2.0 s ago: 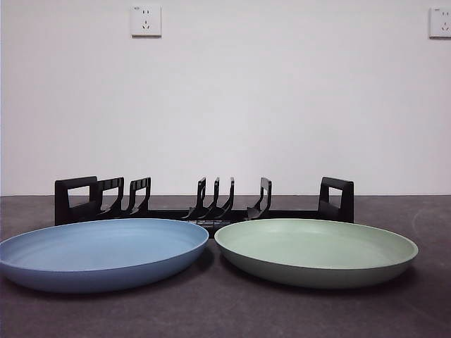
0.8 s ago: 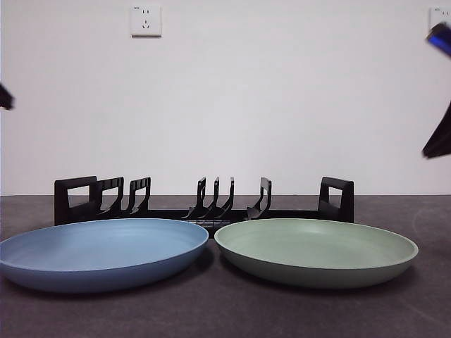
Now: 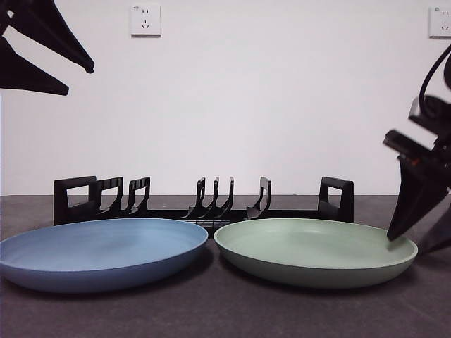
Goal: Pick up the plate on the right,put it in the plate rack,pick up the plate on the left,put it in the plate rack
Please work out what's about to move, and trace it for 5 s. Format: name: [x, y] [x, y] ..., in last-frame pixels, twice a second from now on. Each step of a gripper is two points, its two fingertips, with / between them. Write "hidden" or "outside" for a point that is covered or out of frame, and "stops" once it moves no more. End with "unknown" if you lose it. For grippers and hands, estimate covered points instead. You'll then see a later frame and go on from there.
green plate: [316, 254] [322, 255] [322, 179] [309, 127] [300, 127] [302, 128] [297, 131] [251, 96] [168, 51] [138, 71] [126, 113]
left gripper: [92, 70]/[67, 92] [100, 64]/[77, 86] [148, 29]/[132, 50] [209, 11]/[197, 21] [254, 118]/[247, 130] [277, 151]/[268, 160] [282, 148]/[272, 157] [272, 93]/[262, 100] [186, 8]/[179, 10] [144, 27]/[137, 27] [132, 70]/[124, 71]
right gripper: [390, 238]/[416, 254] [395, 250]/[407, 255] [393, 176]/[404, 181] [379, 123]/[390, 127] [372, 118]/[383, 124] [375, 118]/[386, 124] [370, 113]/[382, 119] [363, 25]/[390, 42] [376, 7]/[407, 24] stops

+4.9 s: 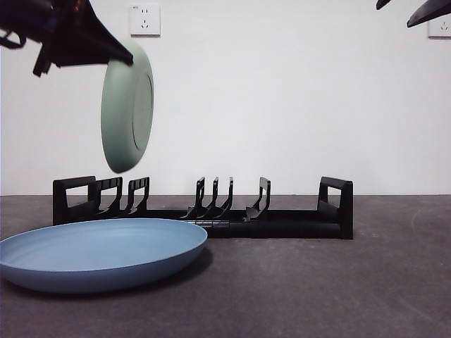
green plate: [127, 105] [125, 145] [121, 156] [123, 158] [127, 159] stops
blue plate: [103, 256] [103, 256] [103, 256] [103, 256] [103, 256] [103, 256] [101, 253] [107, 203] [185, 126] [190, 123] [208, 130]
left gripper: [132, 62]/[124, 63] [133, 102]/[125, 103] [131, 117]/[123, 118] [128, 118]/[110, 133] [109, 14]/[87, 33] outside outside outside outside [225, 149]/[213, 157] [228, 155]/[217, 162]
right gripper: [377, 8]/[407, 26] [377, 8]/[407, 26] [376, 9]/[407, 26] [362, 15]/[391, 36] [278, 67]/[304, 93] [201, 217]/[238, 229] [192, 243]/[203, 249] [207, 212]/[216, 215] [270, 136]/[279, 138] [274, 132]/[284, 132] [286, 107]/[299, 113]

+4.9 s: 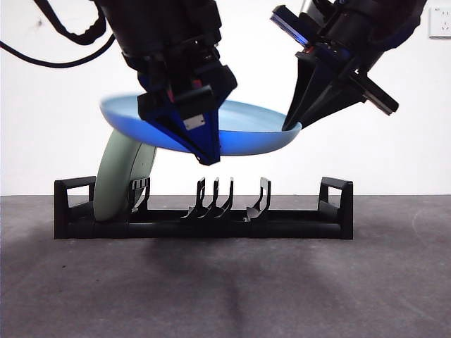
blue plate: [200, 125] [230, 141] [313, 71] [264, 59] [258, 79] [254, 129] [252, 155] [254, 160] [259, 162] stops
left gripper: [218, 158]/[207, 164] [254, 148]/[244, 156] [349, 42]/[340, 47] [281, 5]/[273, 7] [270, 35]/[262, 37] [271, 88]/[263, 90] [274, 116]/[266, 117] [278, 127]/[262, 129] [281, 40]/[253, 53] outside [24, 30]/[18, 39]
right gripper: [283, 130]/[293, 132] [294, 50]/[312, 66] outside outside outside outside outside outside outside outside [445, 21]/[447, 27]

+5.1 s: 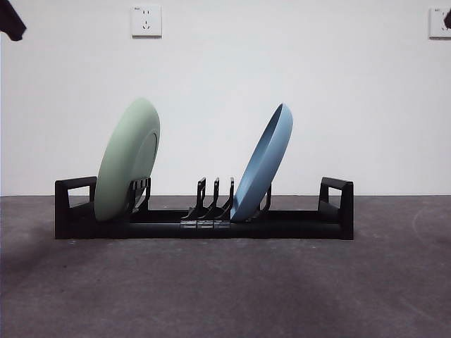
right gripper: [445, 21]/[447, 27] [445, 43]/[447, 49] [444, 48]/[447, 54] [444, 48]/[447, 54] [444, 48]/[447, 54] outside outside outside outside outside outside

